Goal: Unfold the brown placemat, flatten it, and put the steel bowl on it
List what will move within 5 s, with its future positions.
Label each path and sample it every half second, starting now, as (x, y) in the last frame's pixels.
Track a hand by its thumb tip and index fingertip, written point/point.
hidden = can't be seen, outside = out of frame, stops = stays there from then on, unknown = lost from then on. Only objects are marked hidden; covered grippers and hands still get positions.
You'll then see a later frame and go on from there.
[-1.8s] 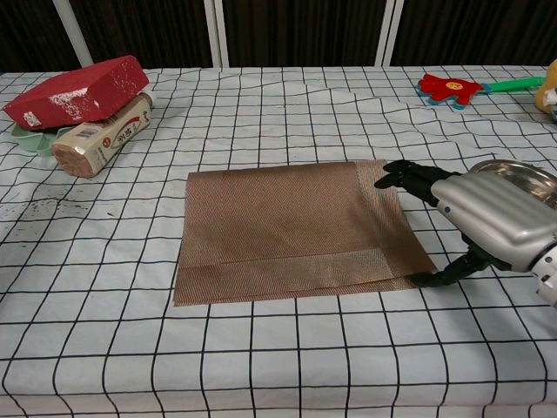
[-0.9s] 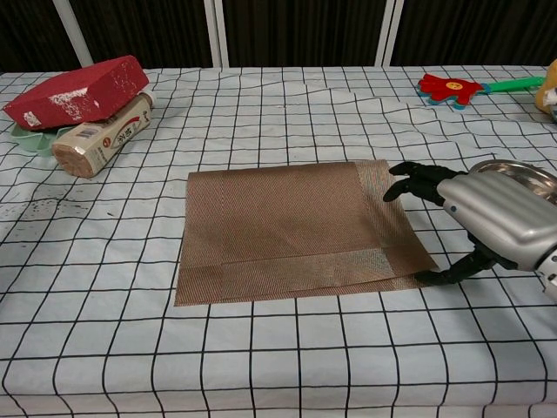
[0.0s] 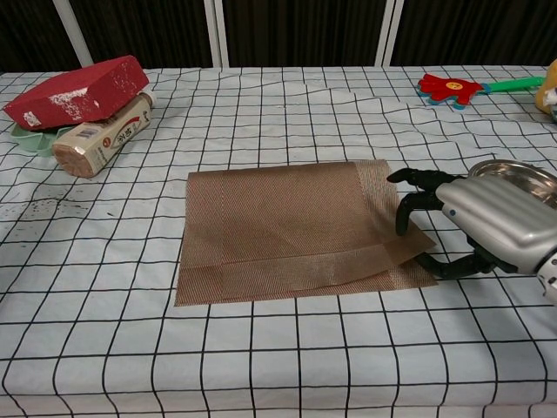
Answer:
brown placemat: (297, 232) (297, 232) (298, 233) (299, 231) (305, 219) (306, 196) (303, 180) (306, 187) (304, 200) stops
right robot hand: (415, 255)/(401, 234) (413, 250)/(407, 239) (411, 245)/(409, 241) (409, 211)/(406, 206) (400, 136)/(398, 127) (376, 80)/(377, 67) (362, 52)/(366, 36) (367, 59)/(371, 17) (390, 84)/(394, 2) (483, 122)/(483, 16) outside

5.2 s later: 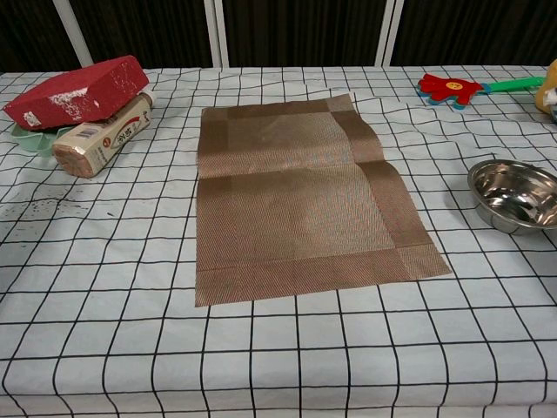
left robot hand: outside outside outside (44, 188)/(104, 79) (102, 209)/(170, 112) (123, 217)/(191, 129) (152, 251)/(226, 170) (177, 275)/(253, 196) (188, 290)/(267, 210) (193, 298)/(271, 221) (201, 295)/(279, 219)

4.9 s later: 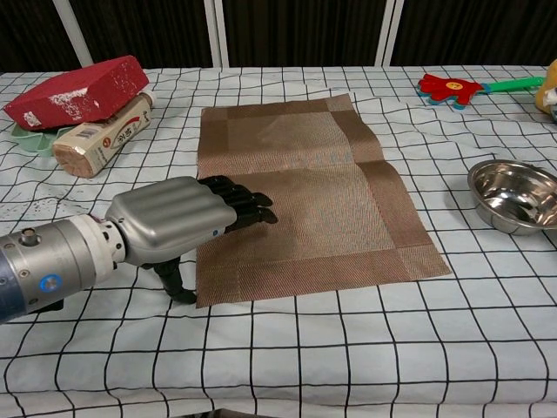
left robot hand: (198, 299)/(277, 221) (217, 280)/(290, 209) (221, 265)/(286, 204) (225, 256)/(284, 199) (230, 262)/(285, 202) (246, 256)/(293, 205) (241, 257)/(259, 232) (226, 250)/(235, 237) (228, 252)/(232, 245) (237, 248)/(239, 244) (255, 267)/(258, 261)

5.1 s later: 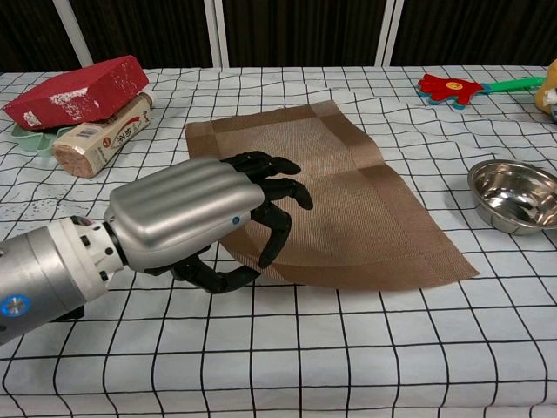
brown placemat: (315, 206) (317, 221) (308, 233) (245, 227) (179, 226) (143, 231) (142, 241) stops
right robot hand: outside outside outside outside outside outside outside outside outside (478, 109)/(426, 12) (410, 135)/(353, 60)
left robot hand: (259, 272)/(263, 266) (263, 293)/(266, 288) (199, 267)/(204, 261) (77, 197)/(80, 191) (9, 177)/(14, 169) outside outside outside outside outside outside

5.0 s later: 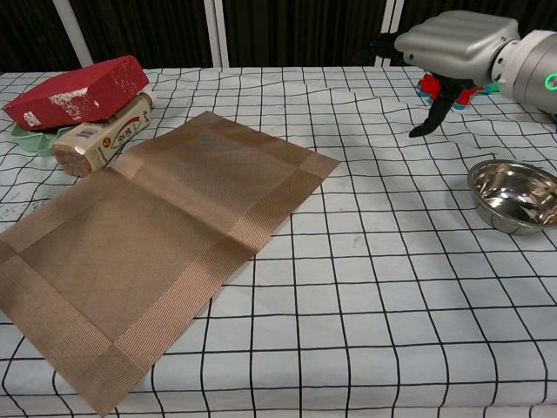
right robot hand: (410, 135)/(353, 60) (374, 163)/(316, 91) (361, 187)/(293, 124) (342, 196)/(275, 137) (331, 197)/(267, 139) (325, 198)/(266, 141) (322, 199)/(266, 138) (317, 196)/(263, 133) (310, 194)/(262, 138) (302, 180)/(269, 146) (303, 180)/(298, 171)

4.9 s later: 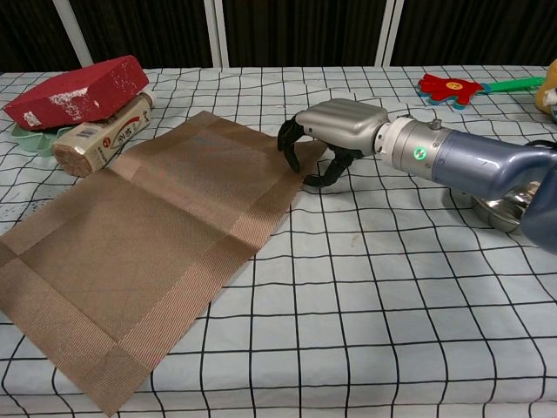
brown placemat: (144, 243) (144, 243) (146, 243) (171, 238) (210, 234) (230, 235) (242, 239) (246, 245) (238, 249) (230, 249) (221, 246)
right robot hand: (304, 180)/(297, 171) (302, 180)/(301, 174) (305, 180)/(304, 175) (324, 170)/(323, 165) (361, 160)/(361, 154) (381, 165)/(382, 159) (397, 179)/(398, 173) (409, 196)/(410, 189) (404, 218)/(406, 211) (390, 241)/(394, 234) (370, 256)/(373, 249)

